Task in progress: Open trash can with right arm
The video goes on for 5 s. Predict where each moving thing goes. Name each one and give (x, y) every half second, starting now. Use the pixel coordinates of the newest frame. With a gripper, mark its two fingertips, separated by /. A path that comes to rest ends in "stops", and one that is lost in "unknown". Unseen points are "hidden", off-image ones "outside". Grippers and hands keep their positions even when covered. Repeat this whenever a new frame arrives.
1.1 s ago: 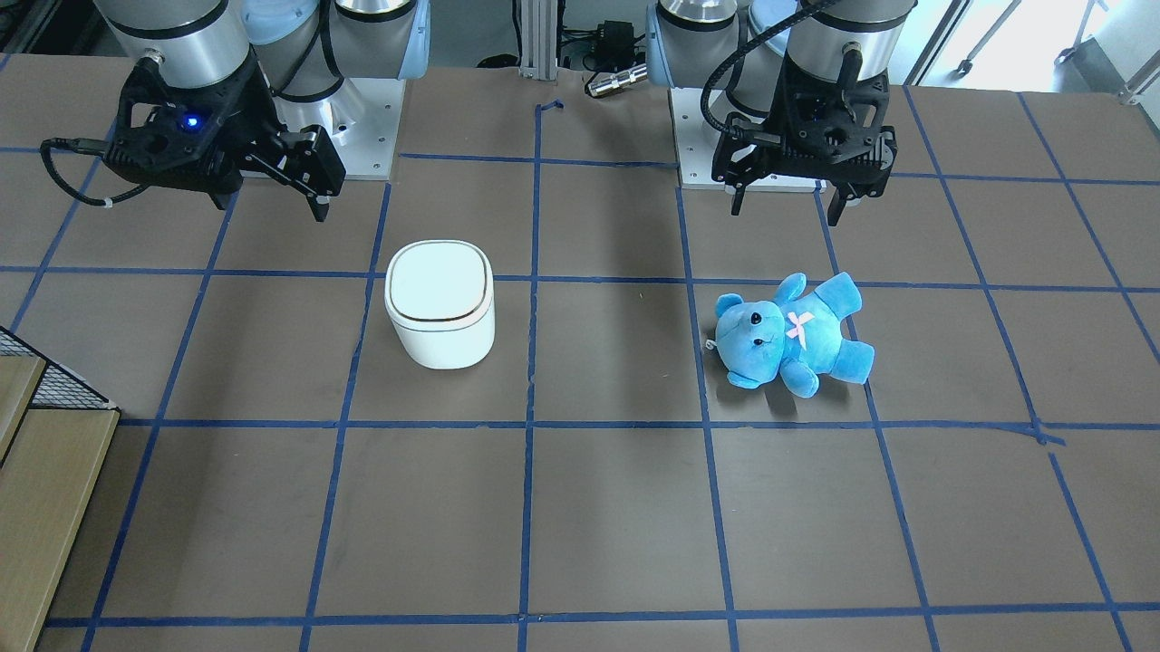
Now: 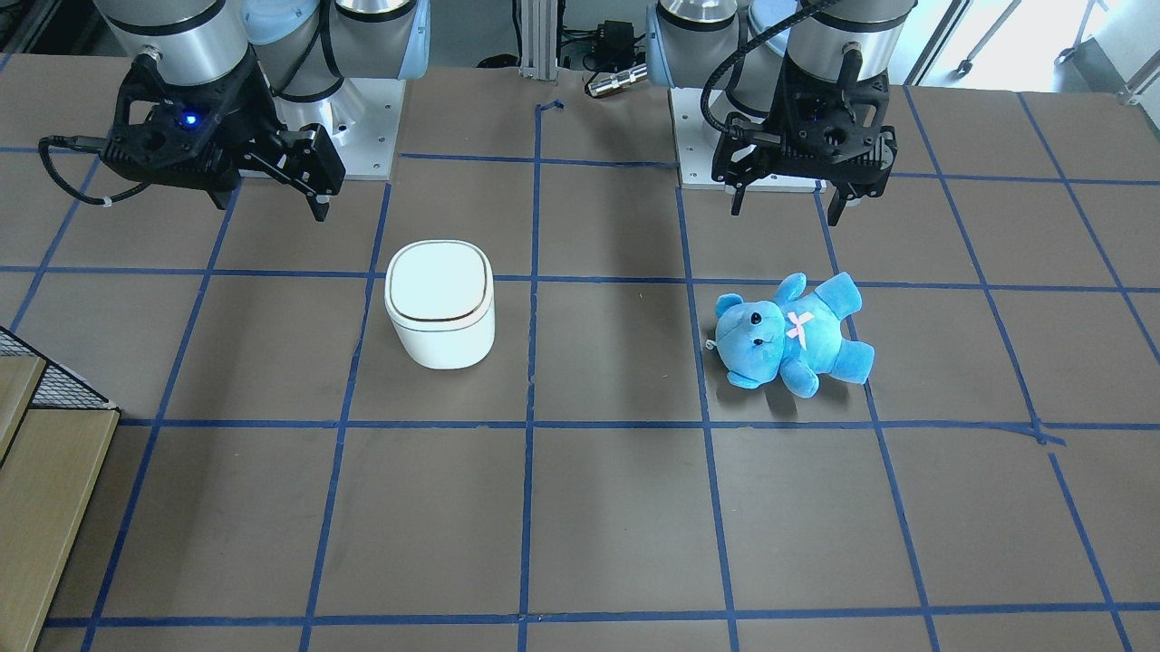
robot's right gripper: (318, 214)/(229, 201) (318, 213)/(229, 201) (320, 213)/(231, 200) (326, 213)/(238, 201) (333, 216)/(253, 206) (340, 221)/(284, 215) (341, 223)/(340, 223) (366, 238)/(365, 238) (379, 261)/(379, 261) (385, 271)/(385, 271) (389, 279)/(388, 279)

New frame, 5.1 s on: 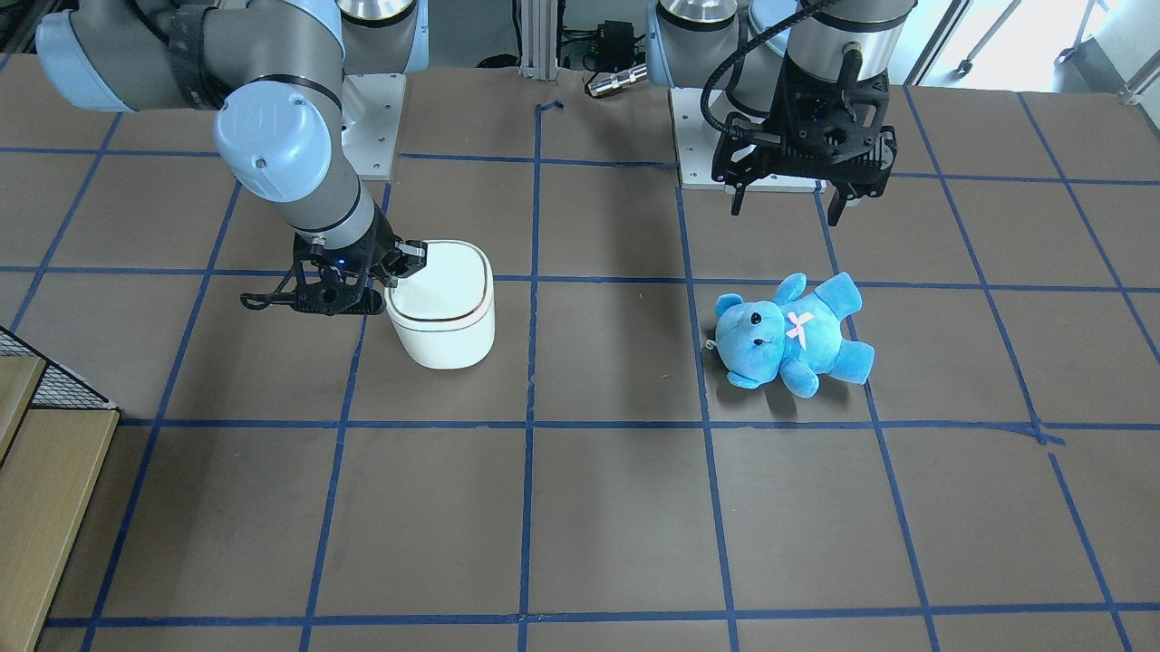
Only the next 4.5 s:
robot's right gripper: (389, 280)/(389, 280) (393, 281)/(393, 281) (395, 280)/(394, 280) (393, 280)/(393, 280) (383, 275)/(381, 275) (359, 280)/(303, 275) (326, 271)/(234, 261) (306, 244)/(213, 232) (316, 230)/(224, 220) (317, 229)/(226, 219)

